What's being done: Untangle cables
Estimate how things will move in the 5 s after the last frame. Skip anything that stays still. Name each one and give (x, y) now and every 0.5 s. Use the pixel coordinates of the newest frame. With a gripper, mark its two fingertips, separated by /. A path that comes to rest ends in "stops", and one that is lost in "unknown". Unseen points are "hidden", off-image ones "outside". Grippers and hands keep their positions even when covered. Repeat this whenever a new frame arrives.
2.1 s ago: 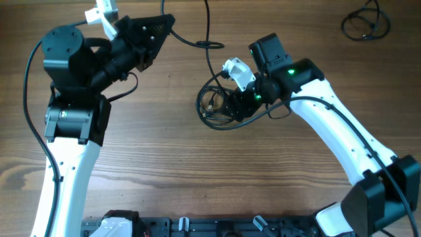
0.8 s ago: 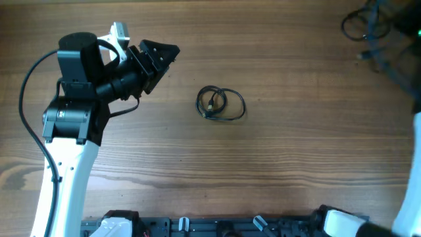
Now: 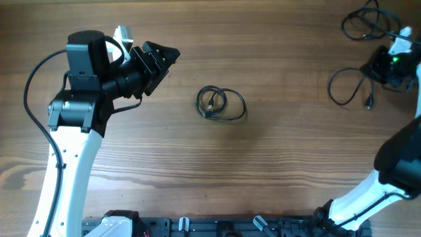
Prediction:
long black cable: (370, 84) (359, 76) (364, 76) (369, 76) (372, 82) (372, 90) (374, 91) (374, 91) (372, 92) (373, 92) (370, 78)
robot's right gripper: (361, 69)/(363, 70) (343, 50)/(343, 50) (411, 61)/(411, 61) (344, 80)/(358, 83) (280, 76)/(308, 78) (320, 64)/(356, 69) (320, 102)/(345, 115) (323, 107)/(326, 108) (332, 65)/(337, 69) (322, 105)/(329, 108) (321, 65)/(321, 65)

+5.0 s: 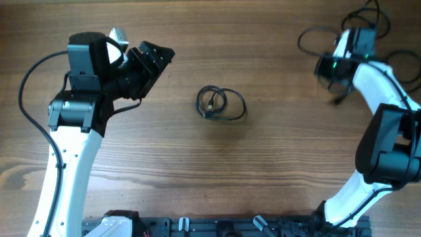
long black cable: (370, 78) (365, 57) stops
robot's left gripper: (160, 71)/(173, 52) (160, 71)/(173, 52) (160, 71)/(173, 52) (159, 71)/(173, 52) (159, 71)/(173, 51) (159, 71)/(173, 51) (138, 94)/(157, 74) (141, 107)/(165, 83) (141, 109)/(165, 86) (144, 108)/(168, 85) (147, 111)/(171, 87)
robot's right gripper: (321, 65)/(321, 65) (330, 38)/(348, 47) (407, 77)/outside (390, 68)/(403, 85) (394, 69)/(407, 89) (408, 30)/outside (290, 54)/(312, 65) (222, 111)/(242, 115) (228, 115)/(249, 120) (236, 114)/(247, 118) (240, 118)/(243, 119)

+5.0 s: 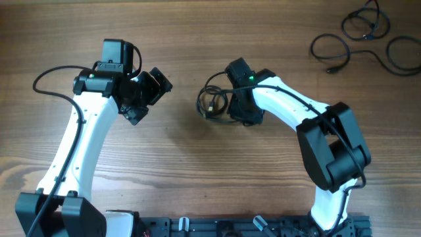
short black USB cable: (220, 105) (201, 101) (204, 91) (207, 82) (274, 87) (253, 80) (231, 79) (246, 91) (261, 104) (311, 106) (366, 107)
robot's left gripper: (147, 111)/(171, 87) (154, 107)/(169, 92) (164, 107)/(185, 91) (144, 104)/(160, 94) (126, 106)/(144, 92) (149, 106)/(168, 88) (174, 101)/(195, 87) (198, 101)/(199, 100) (176, 103)/(183, 99) (170, 108)/(187, 96) (169, 109)/(188, 96)
robot's right gripper: (240, 118)/(243, 119) (223, 92)/(224, 92) (213, 56)/(214, 56) (263, 58)/(264, 58) (317, 64)/(317, 64) (273, 39)/(273, 39) (246, 39)/(246, 39) (242, 43)/(242, 43) (309, 76)/(309, 76) (343, 84)/(343, 84) outside

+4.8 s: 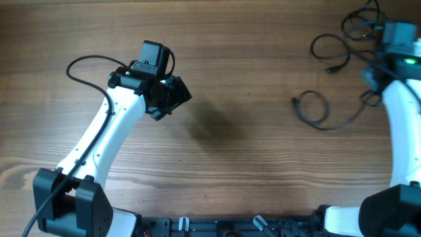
short black USB cable: (332, 109) (379, 106) (377, 107) (378, 109) (375, 110) (375, 112) (375, 113) (375, 107) stops
robot's left gripper: (169, 109)/(188, 96) (169, 109)/(188, 96) (169, 107)/(189, 95) (169, 108)/(189, 94) (169, 106)/(189, 93) (170, 106)/(189, 92) (169, 106)/(190, 92) (169, 106)/(190, 92) (169, 105)/(190, 91) (167, 105)/(193, 87) (167, 105)/(193, 87)
robot's right gripper: (395, 85)/(395, 85) outside (381, 76)/(405, 101) (339, 99)/(349, 108) (345, 97)/(346, 98) (387, 84)/(407, 112) (415, 129)/outside outside outside (397, 87)/(406, 120) (307, 103)/(338, 119)

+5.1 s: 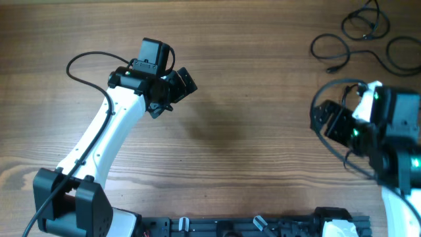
robot's right gripper: (312, 113)/(345, 129) (314, 132)/(348, 148) (314, 133)/(349, 148) (320, 126)/(357, 137) (311, 127)/(348, 127) (294, 125)/(332, 114) (295, 123)/(333, 113) (295, 124)/(332, 117) (300, 123)/(336, 118) stops

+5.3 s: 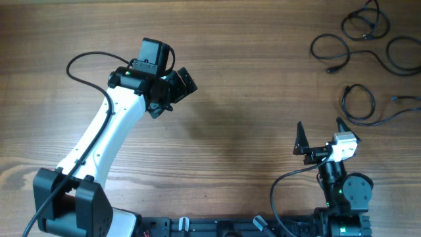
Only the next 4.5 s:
robot's left gripper: (167, 105)/(193, 87) (160, 113)/(188, 96) (151, 126)/(182, 117) (149, 119)/(181, 121) (134, 125)/(167, 128) (123, 126)/(154, 126) (119, 118)/(152, 123) (113, 125)/(147, 126) (104, 127)/(140, 125) (104, 127)/(140, 125)

